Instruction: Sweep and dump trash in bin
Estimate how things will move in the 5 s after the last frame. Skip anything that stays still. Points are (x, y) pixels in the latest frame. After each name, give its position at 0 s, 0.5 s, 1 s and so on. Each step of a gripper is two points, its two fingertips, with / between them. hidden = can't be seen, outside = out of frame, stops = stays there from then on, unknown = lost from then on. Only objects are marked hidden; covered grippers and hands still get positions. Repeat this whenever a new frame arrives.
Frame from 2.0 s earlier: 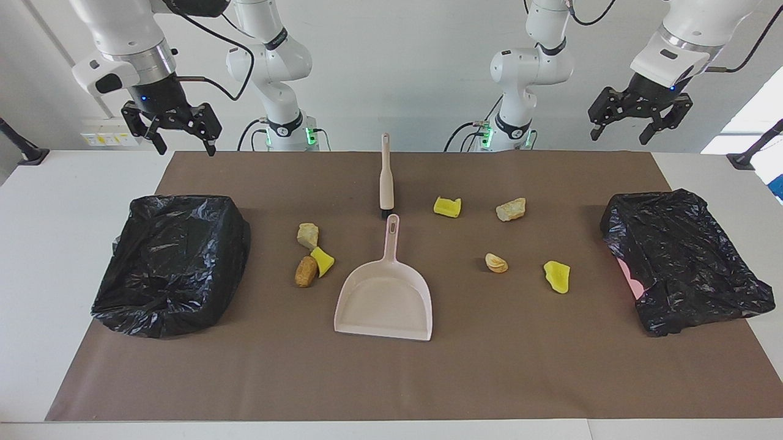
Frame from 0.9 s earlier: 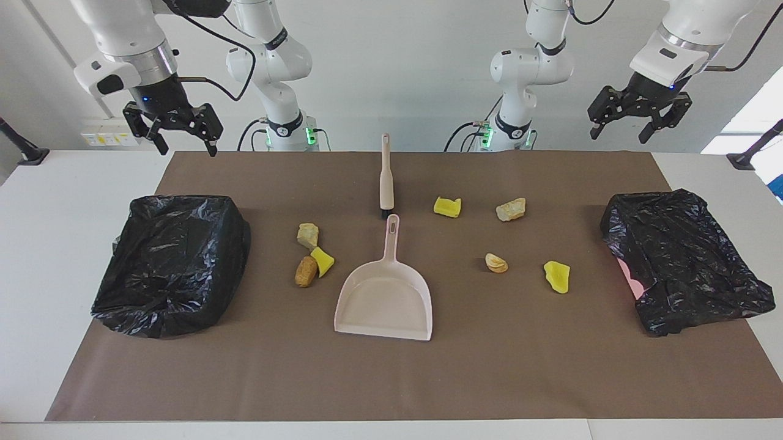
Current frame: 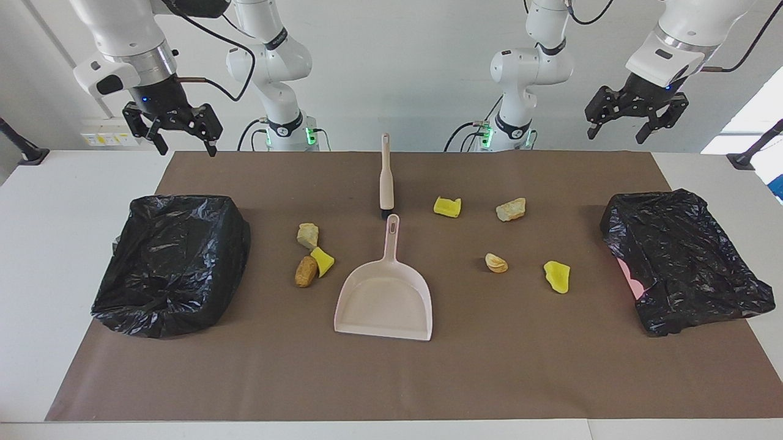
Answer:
beige hand brush: (387, 181) (387, 181) (387, 181) (387, 181) (387, 181) (387, 181) (386, 181) (384, 183) (412, 183) (485, 208) (552, 238)
robot's left gripper: (593, 136)/(639, 139) (557, 129)/(601, 136) (482, 127)/(521, 132) (420, 137)/(454, 141) (388, 142)/(419, 146) (376, 152)/(404, 155) (375, 154)/(400, 157) (383, 157)/(391, 158) (406, 153)/(414, 152) (465, 175)/(473, 172) (530, 203)/(539, 201)
robot's right gripper: (166, 152)/(211, 154) (166, 152)/(211, 154) (166, 151)/(211, 153) (165, 151)/(210, 153) (166, 152)/(211, 154) (168, 152)/(212, 154) (169, 152)/(213, 154) (169, 152)/(214, 154) (170, 152)/(214, 154) (172, 152)/(216, 154) (218, 173)/(260, 175)

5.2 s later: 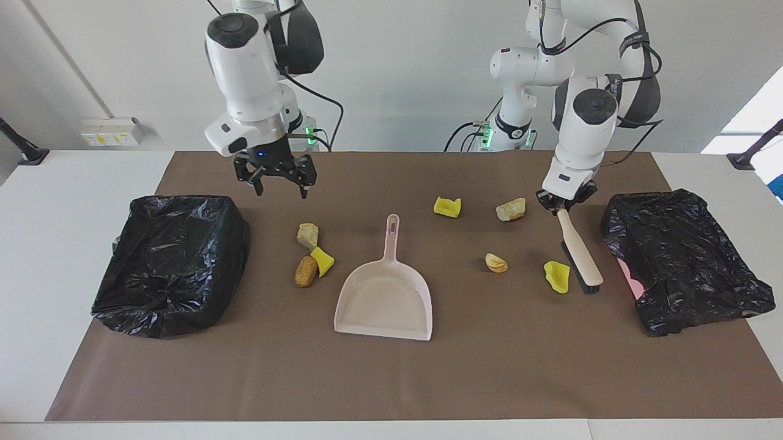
beige hand brush: (579, 252) (585, 268) (553, 265) (509, 250) (500, 230) (501, 210) (519, 201) (548, 194) (528, 190) (485, 197) (449, 203)
pink dustpan: (384, 293) (384, 293) (384, 293) (384, 293) (383, 280) (381, 260) (373, 244) (376, 229) (388, 224) stops
yellow sponge block: (448, 207) (448, 207) (448, 207) (448, 207) (448, 207) (448, 207) (448, 207) (448, 207) (448, 206) (442, 205) (423, 201)
pale bread piece: (511, 209) (511, 209) (511, 209) (511, 209) (511, 209) (511, 209) (511, 209) (511, 209) (510, 209) (480, 222) (442, 236)
small croissant: (495, 263) (495, 263) (492, 262) (478, 257) (467, 246) (460, 235) (458, 231) (458, 231) (457, 231) (453, 233) (425, 244)
flat yellow sponge piece: (557, 276) (556, 276) (534, 271) (493, 250) (480, 231) (474, 218) (472, 214) (472, 214) (472, 214) (464, 213) (419, 220)
robot's left gripper: (555, 213)/(565, 211) (573, 232)/(583, 230) (546, 228)/(556, 229) (514, 215)/(523, 218) (510, 195)/(517, 200) (514, 179)/(521, 184) (520, 164)/(529, 165) (528, 160)/(536, 157) (500, 162)/(507, 158) (461, 171)/(468, 168) (432, 173)/(440, 172)
robot's right gripper: (260, 192)/(300, 195) (345, 234)/(381, 237) (375, 251)/(409, 252) (381, 253)/(405, 253) (379, 252)/(391, 249) (339, 236)/(348, 227) (330, 235)/(333, 225) (336, 225)/(337, 215) (349, 223)/(350, 214) stops

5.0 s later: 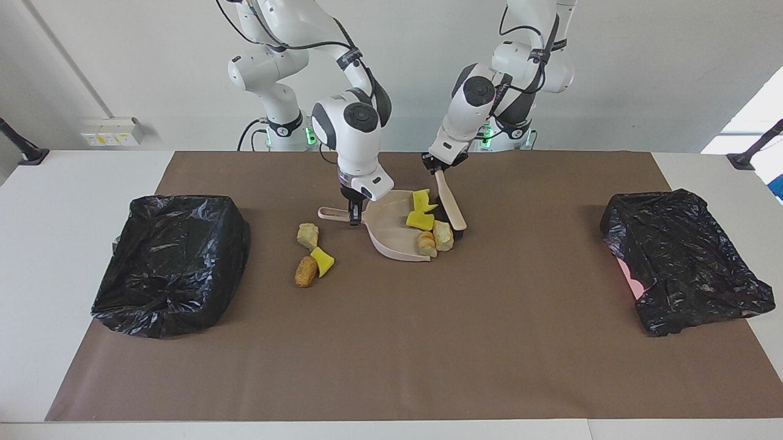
beige hand brush: (449, 203) (421, 199) (426, 202) (447, 205) (447, 199) (431, 182) (419, 167) stops
pink dustpan: (393, 224) (393, 224) (393, 224) (392, 224) (367, 225) (304, 223) (227, 226) (177, 229) (135, 233) (129, 238) (127, 238)
yellow sponge block: (423, 200) (402, 204) (401, 205) (405, 207) (384, 207) (327, 203) (256, 206) (209, 211) (169, 217) (162, 223) (160, 223)
pale bread piece: (443, 236) (409, 235) (409, 235) (414, 237) (391, 238) (330, 238) (252, 241) (206, 243) (167, 246) (161, 251) (162, 249)
small croissant: (426, 244) (396, 242) (396, 242) (395, 243) (371, 244) (308, 245) (227, 247) (180, 249) (139, 252) stops
flat yellow sponge piece: (420, 220) (386, 219) (385, 220) (387, 222) (364, 221) (303, 219) (227, 221) (180, 224) (139, 229) (131, 234) (130, 234)
robot's left gripper: (432, 173)/(440, 172) (415, 169)/(423, 170) (421, 168)/(430, 169) (441, 173)/(449, 173) (441, 172)/(449, 171) (418, 154)/(426, 153) (409, 141)/(416, 141) (407, 140)/(415, 139) (402, 144)/(428, 144) (406, 179)/(436, 181) (430, 209)/(466, 213)
robot's right gripper: (354, 225)/(354, 216) (354, 225)/(354, 216) (354, 225)/(354, 216) (354, 225)/(353, 216) (334, 226)/(335, 217) (259, 221)/(261, 210) (164, 222)/(169, 211) (105, 222)/(112, 212) (74, 226)/(79, 217) (66, 230)/(71, 221) (64, 231)/(69, 221)

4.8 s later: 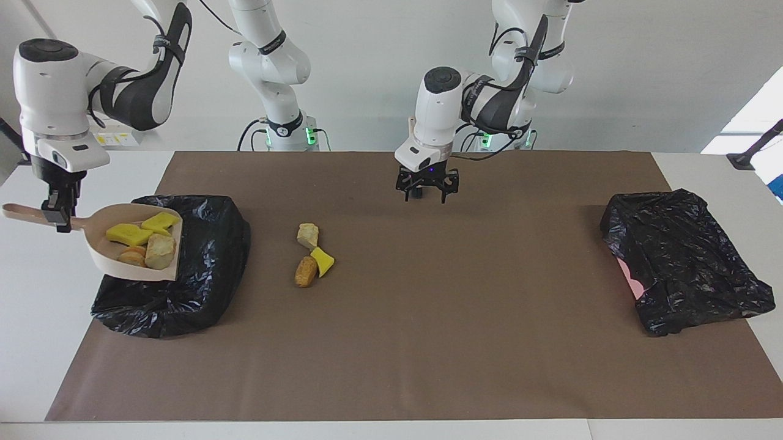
pink dustpan: (127, 238) (127, 237) (126, 237) (121, 237) (117, 237) (100, 207) (162, 200) (252, 222) (317, 251) (355, 281) (394, 305)
yellow sponge block: (159, 224) (160, 221) (184, 220) (195, 219) (194, 219) (194, 219) hidden (194, 219) stops
pale bread piece: (159, 251) (165, 248) (194, 241) (208, 238) stops
small croissant: (132, 257) (139, 254) (174, 261) (186, 269) (181, 274) stops
flat yellow sponge piece: (128, 235) (131, 232) (165, 229) (180, 231) stops
robot's left gripper: (408, 200)/(442, 202) (480, 199)/(520, 204) (563, 166)/(609, 172) (602, 138)/(652, 143) (605, 135)/(653, 142) (603, 130)/(651, 137) (601, 128)/(648, 135) stops
robot's right gripper: (63, 230)/(68, 221) (65, 230)/(68, 220) (66, 228)/(67, 218) (64, 226)/(66, 216) (61, 225)/(62, 214) (32, 184)/(35, 174) (100, 179)/(106, 170) (207, 198)/(216, 190) (287, 213)/(298, 208) (340, 232)/(352, 229) (381, 265)/(393, 264)

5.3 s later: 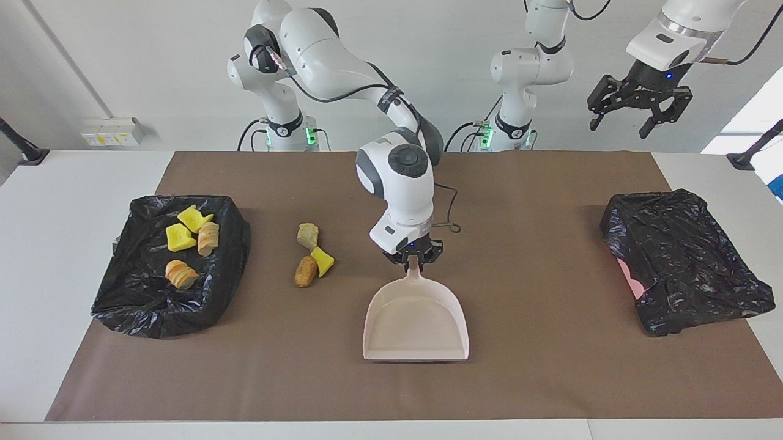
pink dustpan: (415, 314) (427, 316) (429, 319) (429, 319) (429, 319) (429, 319) (429, 319) (429, 319) (428, 320) (427, 320) (437, 293)
robot's left gripper: (596, 128)/(642, 134) (595, 127)/(642, 133) (600, 127)/(646, 133) (600, 135)/(647, 141) (554, 190)/(600, 198) (487, 228)/(529, 234) (434, 259)/(471, 262) (415, 265)/(450, 267) (418, 270)/(443, 272) (425, 270)/(436, 272) (455, 244)/(466, 248)
robot's right gripper: (407, 270)/(420, 270) (420, 271)/(432, 271) (419, 275)/(438, 274) (406, 246)/(442, 245) (393, 200)/(428, 199) (401, 161)/(432, 158) (400, 141)/(428, 140) (397, 139)/(424, 139) (400, 141)/(421, 140) (406, 142)/(414, 142) (398, 141)/(405, 140)

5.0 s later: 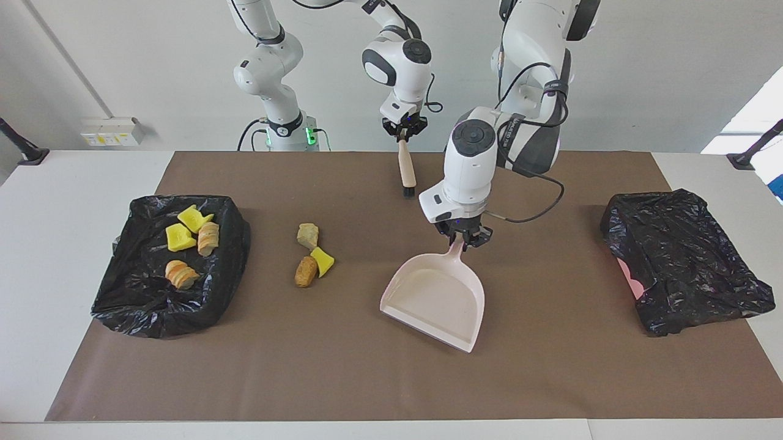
beige hand brush: (406, 163) (377, 160) (326, 188) (286, 235) (279, 263) (293, 263) (324, 251) (364, 232) (369, 219) (343, 201) (327, 197)
pink dustpan: (437, 293) (433, 281) (418, 266) (407, 255) (405, 248) (407, 245) (408, 244) (409, 243) (410, 242) (416, 238) (420, 235)
pale yellowish lump: (308, 235) (308, 235) (308, 235) (308, 235) (308, 235) (311, 233) (330, 226) (365, 213) stops
yellow sponge wedge: (322, 260) (322, 260) (322, 260) (322, 260) (322, 260) (327, 257) (355, 244) (403, 229) (415, 226) (423, 223) (428, 221)
brown potato: (306, 271) (306, 271) (306, 271) (306, 271) (306, 271) (311, 268) (340, 254) (386, 237) (403, 236) (409, 232) (414, 229)
robot's left gripper: (455, 244)/(466, 248) (465, 243)/(474, 250) (460, 242)/(465, 251) (445, 231)/(448, 240) (446, 229)/(448, 238) (448, 226)/(451, 235) (448, 225)/(451, 234) (450, 224)/(454, 232) (451, 224)/(454, 233) (460, 227)/(461, 236) (462, 219)/(463, 228)
robot's right gripper: (398, 141)/(405, 140) (366, 131)/(374, 131) (316, 153)/(325, 151) (276, 210)/(286, 208) (265, 238)/(274, 236) (280, 232)/(289, 231) (312, 225)/(320, 223) (359, 208)/(367, 206) (359, 193)/(367, 191) (338, 166)/(347, 165) (319, 166)/(328, 167)

